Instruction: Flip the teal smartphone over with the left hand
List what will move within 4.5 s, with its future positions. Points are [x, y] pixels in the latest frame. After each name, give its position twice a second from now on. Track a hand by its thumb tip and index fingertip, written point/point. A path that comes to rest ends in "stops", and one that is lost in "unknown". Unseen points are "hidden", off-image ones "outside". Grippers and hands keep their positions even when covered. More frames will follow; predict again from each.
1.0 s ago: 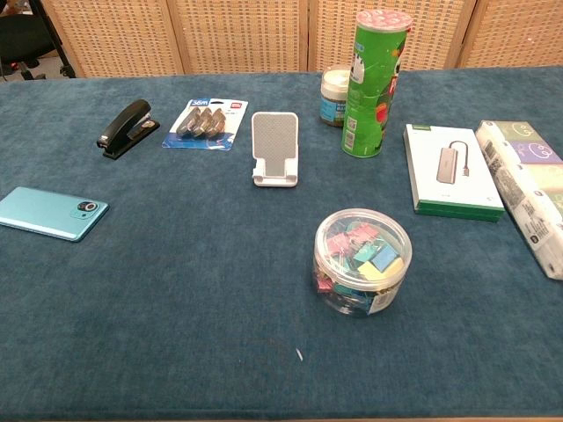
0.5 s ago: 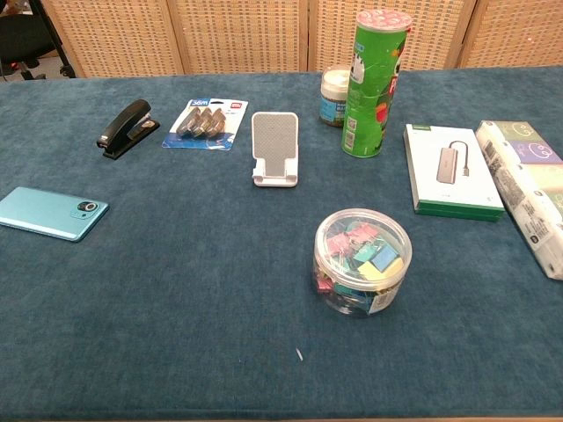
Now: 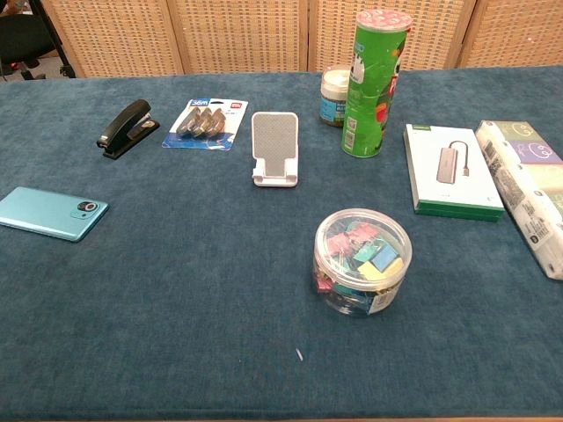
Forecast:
teal smartphone: [48, 213] [48, 213] [48, 213] [48, 213] [48, 213] [48, 212] [43, 210] [25, 203] [38, 199] [68, 194]
five-fingered robot hand: outside [0, 230]/[20, 161] [32, 241]/[72, 182] [39, 240]/[79, 183] [40, 237]/[81, 181] [40, 234]/[80, 181] [39, 231]/[77, 190] [24, 219]/[67, 184] [22, 196]/[75, 168] [32, 163]/[82, 135]

